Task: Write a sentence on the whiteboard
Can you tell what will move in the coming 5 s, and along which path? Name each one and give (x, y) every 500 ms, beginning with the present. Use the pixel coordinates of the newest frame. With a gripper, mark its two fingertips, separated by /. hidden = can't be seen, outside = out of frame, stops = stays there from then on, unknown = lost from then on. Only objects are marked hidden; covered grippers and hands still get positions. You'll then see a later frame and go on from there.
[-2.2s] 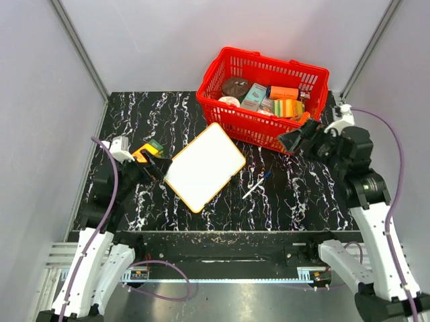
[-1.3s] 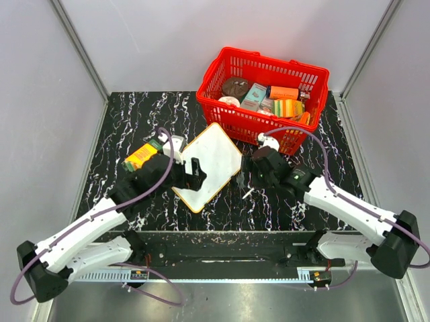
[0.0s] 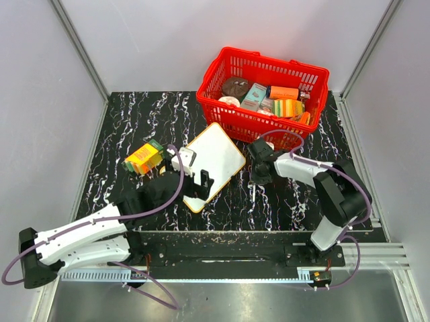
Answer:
white marker with blue cap: (255, 183) (256, 180) (255, 164) (248, 155) (239, 150) (230, 144) (232, 149) (240, 159) (247, 167) (252, 165) (260, 161)
robot's left gripper: (190, 170)/(212, 179) (188, 170)/(211, 178) (201, 168)/(222, 178) (244, 165)/(256, 178) (263, 176)/(263, 176) (239, 163)/(240, 163) (225, 180)/(226, 181) (237, 193)/(237, 195) (242, 194)/(242, 195) (243, 185)/(244, 202) (242, 173)/(246, 192)
robot's right gripper: (255, 183)/(255, 183) (257, 181)/(257, 181) (250, 164)/(250, 164) (255, 156)/(255, 156) (256, 156)/(258, 155) (253, 159)/(268, 151) (245, 164)/(258, 153) (235, 175)/(233, 162) (239, 183)/(237, 175) (237, 177)/(237, 177) (250, 161)/(250, 161)

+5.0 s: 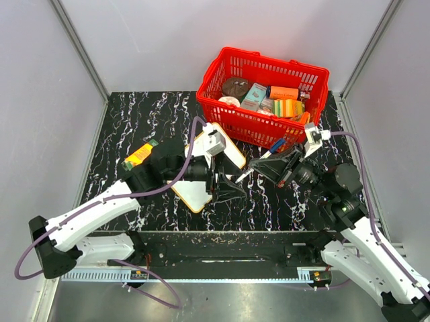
robot's left gripper: (243, 173)/(246, 192) (250, 175)/(250, 175) (244, 173)/(245, 174) (243, 182)/(243, 183) (242, 180)/(242, 186) (211, 156)/(224, 169) (164, 170)/(183, 166) (162, 187)/(176, 179) (177, 176)/(179, 175) (182, 174)/(182, 174) (181, 178)/(181, 178)
robot's right gripper: (250, 161)/(250, 161) (250, 160)/(250, 160) (243, 175)/(247, 165) (244, 175)/(246, 167) (243, 170)/(243, 170) (251, 165)/(251, 165) (256, 162)/(256, 162) stops

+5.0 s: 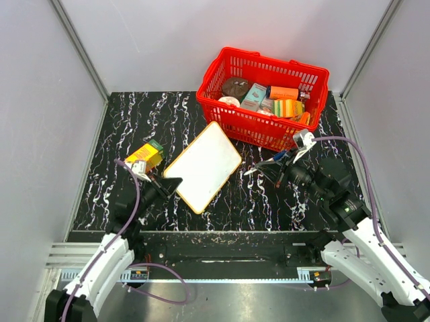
yellow-framed whiteboard: (202, 168) (207, 167) (214, 166) (211, 170) (209, 174) (209, 174) (209, 174) (209, 174) (208, 174) (208, 173) (208, 171)
white marker with blue cap: (266, 163) (267, 164) (267, 164) (268, 165) (269, 166) (269, 166) (269, 166) (270, 167) (273, 168) stops
robot's left gripper: (180, 178)/(180, 178) (180, 183)/(181, 183) (194, 183)/(194, 183) (190, 191)/(190, 191) (184, 198)/(190, 197) (172, 202)/(186, 199) (157, 186)/(173, 181) (198, 175)/(198, 175) (227, 201)/(227, 201) (231, 216)/(231, 216) (223, 219)/(223, 219)
robot's right gripper: (257, 164)/(258, 163) (257, 165)/(258, 165) (259, 165)/(259, 165) (259, 165)/(260, 165) (260, 166)/(260, 166) (260, 166)/(260, 166) (260, 166)/(260, 166) (261, 167)/(261, 167) (265, 168)/(265, 168) (271, 166)/(271, 166) (266, 164)/(266, 164)

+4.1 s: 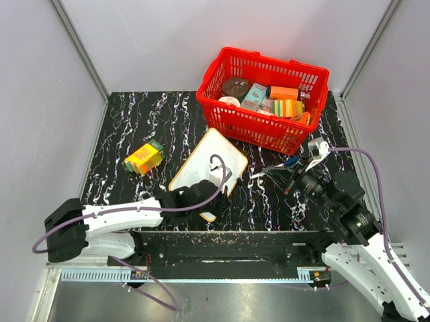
yellow-framed whiteboard: (208, 174) (208, 172) (208, 170) (208, 167) (208, 163) (209, 160) stops
white marker with blue cap: (274, 168) (274, 166) (274, 165) (272, 164) (271, 164) (269, 163) (264, 160) (261, 158) (247, 163) (237, 158) (236, 156)
robot's left gripper: (231, 203)/(231, 203) (230, 219)/(230, 219) (220, 218)/(220, 218) (207, 213)/(207, 213) (200, 205)/(200, 205) (199, 206)/(206, 206) (194, 193)/(213, 199) (173, 155)/(192, 156) (156, 169)/(170, 162) (164, 171)/(175, 166) (165, 172)/(176, 168)
robot's right gripper: (265, 168)/(266, 168) (270, 166)/(270, 166) (266, 164)/(266, 164) (264, 164)/(264, 164) (262, 165)/(262, 165) (261, 164)/(261, 164) (255, 162)/(256, 162) (251, 163)/(251, 162) (243, 162)/(243, 162) (228, 157)/(228, 157) (227, 156)/(228, 156)

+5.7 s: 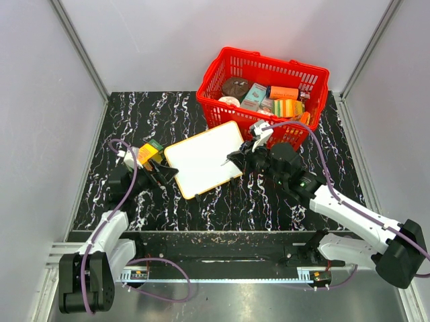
yellow-framed whiteboard: (209, 160) (209, 160) (209, 160) (209, 160) (210, 159) (218, 162) (222, 163) (222, 164) (217, 162) (211, 161) (206, 165)
robot's left gripper: (164, 173)/(177, 169) (166, 172)/(177, 169) (174, 167)/(180, 166) (175, 159)/(179, 159) (178, 159)/(179, 159) (185, 162)/(187, 163) (191, 166)/(192, 167) (190, 168)/(191, 168) (183, 170)/(184, 170) (183, 172)/(184, 173) (181, 180)/(182, 181)

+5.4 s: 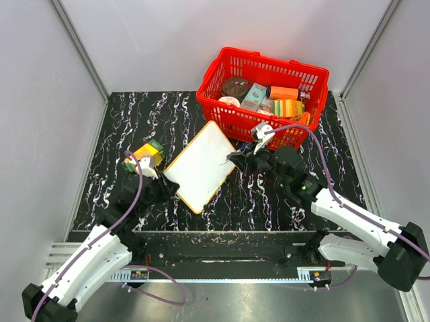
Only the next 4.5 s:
white marker with blue cap: (237, 154) (238, 154) (239, 153) (247, 149) (260, 146) stops
robot's left gripper: (174, 185)/(178, 185) (159, 190)/(176, 187) (152, 173)/(159, 172) (214, 181)/(214, 181) (228, 207)/(228, 207) (218, 210)/(218, 210) (195, 210)/(195, 210) (196, 210)/(196, 210) (208, 208)/(208, 208) (195, 203)/(195, 203)
robot's right gripper: (230, 154)/(230, 154) (230, 154)/(231, 154) (231, 153)/(231, 153) (238, 149)/(238, 149) (253, 145)/(253, 145) stops

